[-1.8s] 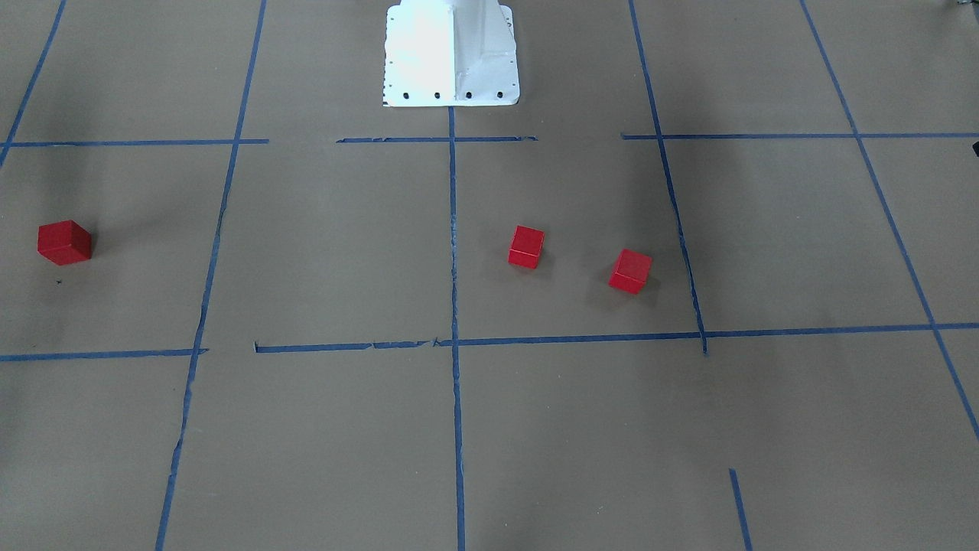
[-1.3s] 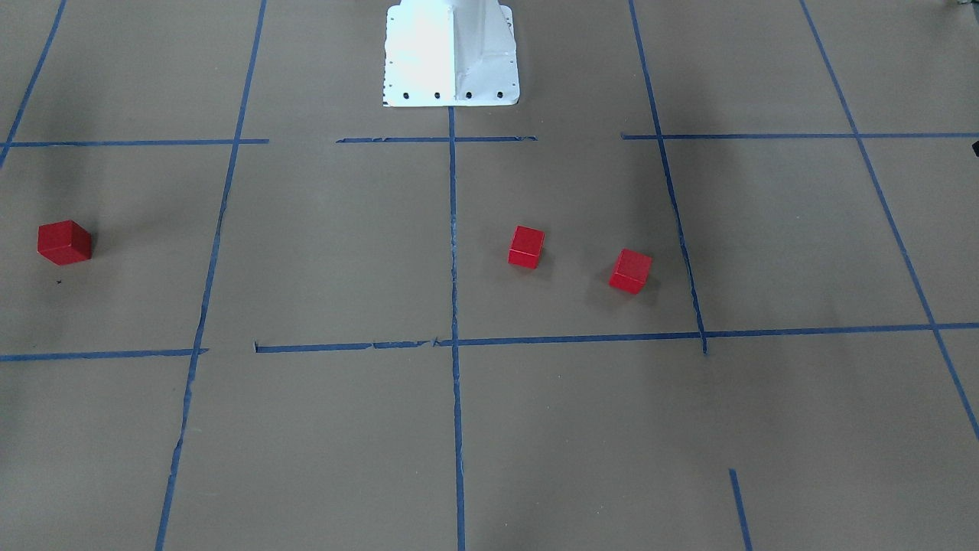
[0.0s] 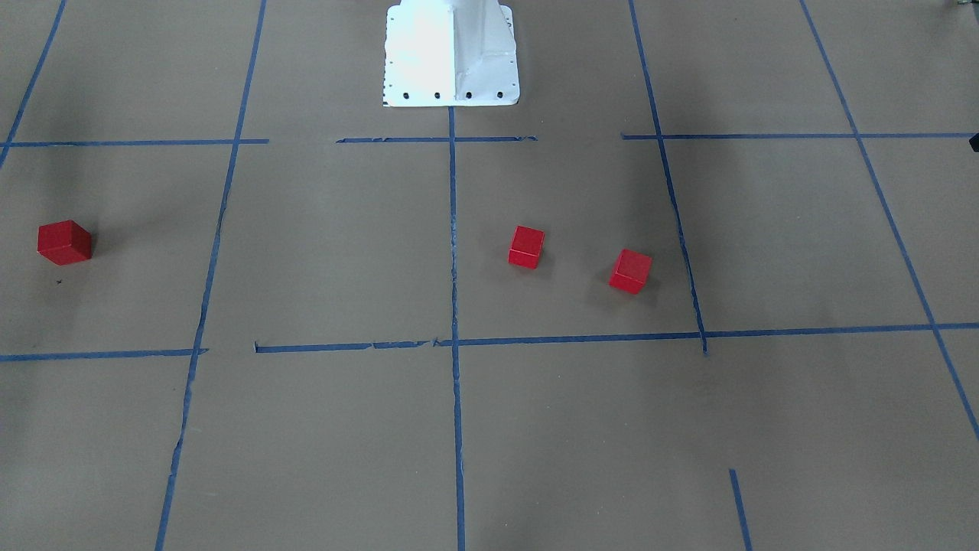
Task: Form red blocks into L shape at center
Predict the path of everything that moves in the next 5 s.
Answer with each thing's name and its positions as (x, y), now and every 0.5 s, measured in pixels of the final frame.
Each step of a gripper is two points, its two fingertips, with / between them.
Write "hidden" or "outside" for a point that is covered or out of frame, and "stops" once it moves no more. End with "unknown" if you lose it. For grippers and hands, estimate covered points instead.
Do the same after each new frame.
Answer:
red cube: (64, 242) (64, 242) (64, 242) (64, 242) (64, 242) (78, 239) (124, 230) (170, 221) (261, 218) (354, 216) (448, 214)
robot's right gripper: outside (41, 194)/outside (66, 209)/(6, 225) (75, 222)/(16, 236) (82, 227)/(24, 239) (89, 237)/(33, 248) (91, 238)/(58, 246) (183, 218)/(151, 227) (345, 203)/(314, 208) (419, 212)/(388, 212) (464, 219)/(434, 216)

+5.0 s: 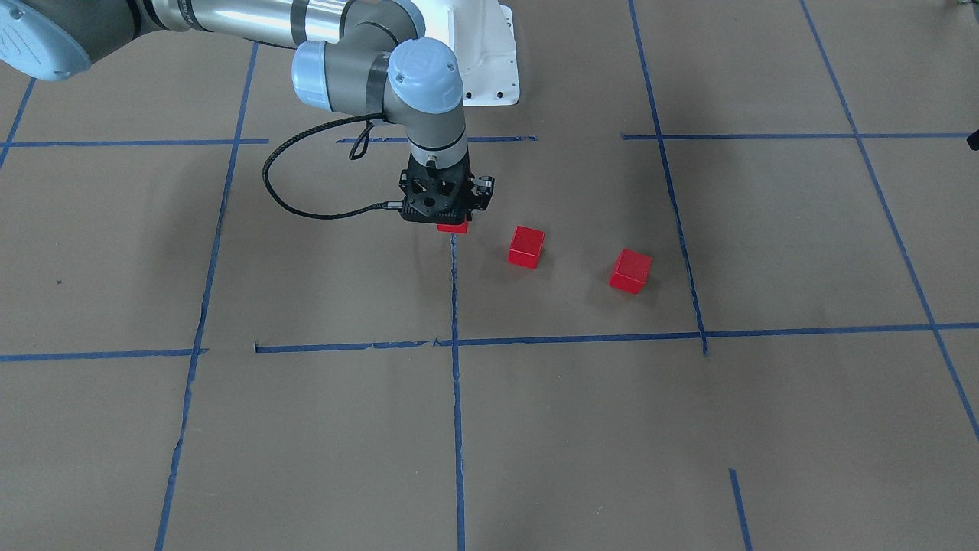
robot's left gripper: outside/(957, 135) outside/(957, 135) outside/(957, 135) outside/(957, 134) outside/(957, 134) outside/(928, 150) (842, 176)/(789, 161) (643, 198)/(590, 178) (578, 226)/(527, 209) (559, 240)/(510, 225) (548, 241)/(499, 226)
robot's right gripper: (465, 218)/(435, 216) (467, 214)/(438, 211) (465, 212)/(436, 210) (466, 212)/(437, 211) (479, 209)/(430, 208) (456, 193)/(402, 195) (353, 190)/(298, 188) (285, 178)/(229, 177) (279, 173)/(223, 172) stops

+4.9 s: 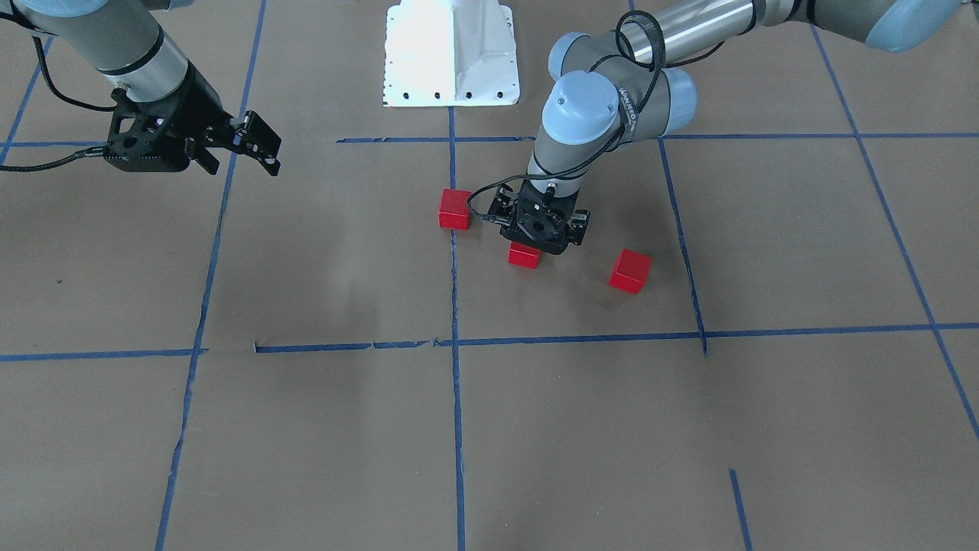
red cube: (526, 246) (515, 247) (503, 248) (488, 248) (463, 248) (454, 245) (454, 240) (454, 234) (456, 231) stops
robot's left gripper: (549, 239)/(501, 224) (542, 250)/(498, 237) (522, 250)/(493, 242) (482, 262)/(451, 257) (467, 252)/(437, 250) (465, 246)/(434, 246) (467, 243)/(437, 244) (465, 236)/(435, 236) (463, 233)/(433, 232) (467, 229)/(437, 229) (469, 227)/(439, 227)

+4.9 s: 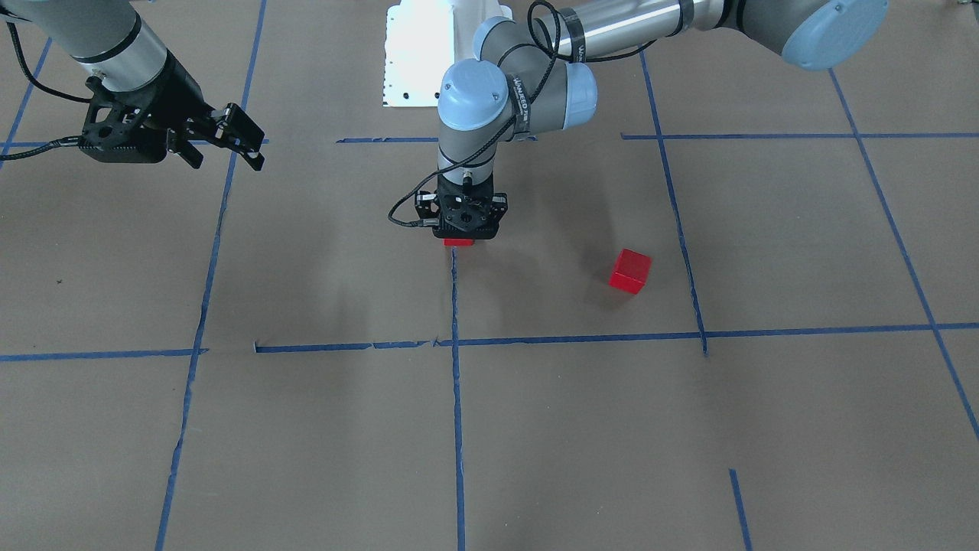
red cube: (630, 271) (630, 271) (630, 271) (630, 271) (630, 271) (630, 271) (630, 271) (630, 271) (630, 271) (627, 268) (615, 258)
robot's left gripper: (469, 228)/(439, 227) (469, 226)/(439, 226) (478, 226)/(428, 225) (500, 211)/(448, 207) (586, 243)/(532, 231) (646, 268)/(594, 250) (659, 273)/(607, 259) (660, 275)/(609, 262) (652, 278)/(602, 264) (640, 277)/(606, 267) (632, 266)/(601, 260)

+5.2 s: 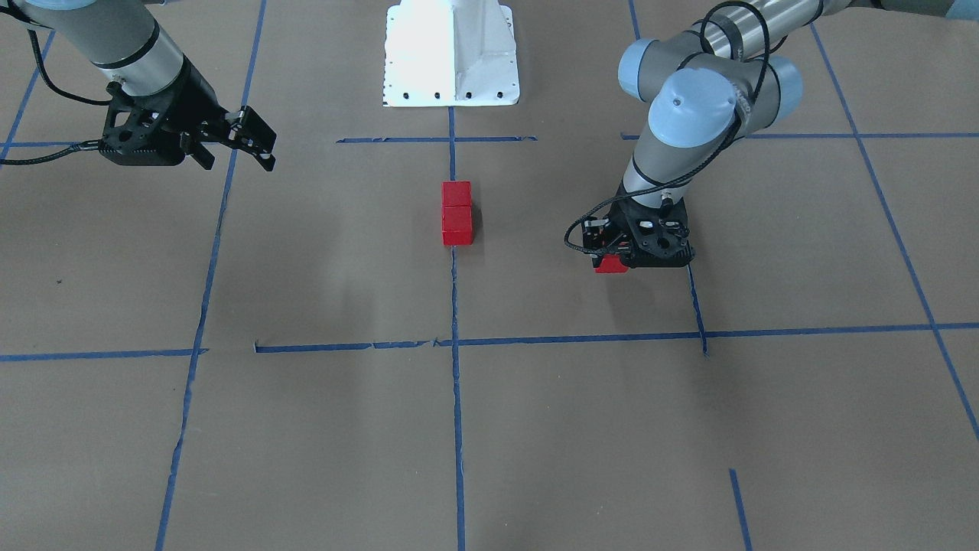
red cube: (610, 254) (566, 231) (532, 217) (521, 220) (506, 219) (499, 221) (497, 225) (493, 226) stops
robot's left gripper: (624, 256)/(592, 255) (569, 211)/(547, 228) (542, 204)/(531, 228) (530, 206)/(526, 232) (511, 201)/(511, 228) (503, 204)/(504, 230) (502, 205)/(505, 231) (494, 207)/(498, 233) (492, 208)/(495, 234) (492, 203)/(495, 235) (489, 191)/(492, 235)

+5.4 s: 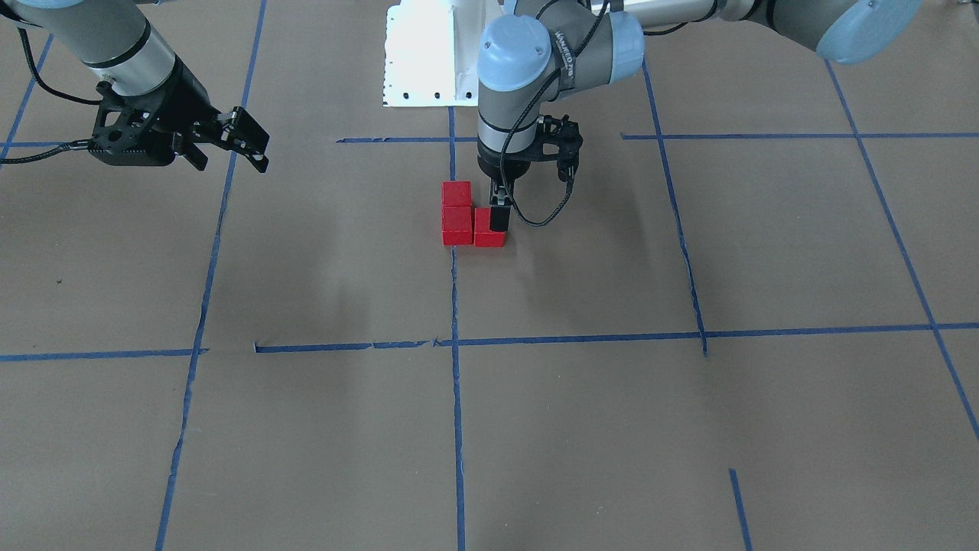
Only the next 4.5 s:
robot's left gripper: (497, 178)/(494, 222) (568, 169)/(550, 213) (704, 183)/(664, 214) (856, 177)/(801, 188) outside/(964, 180) outside/(977, 166) outside/(975, 161) outside outside outside
robot's right gripper: (263, 169)/(208, 167) (218, 191)/(161, 187) (104, 229)/(45, 225) outside outside outside outside stops

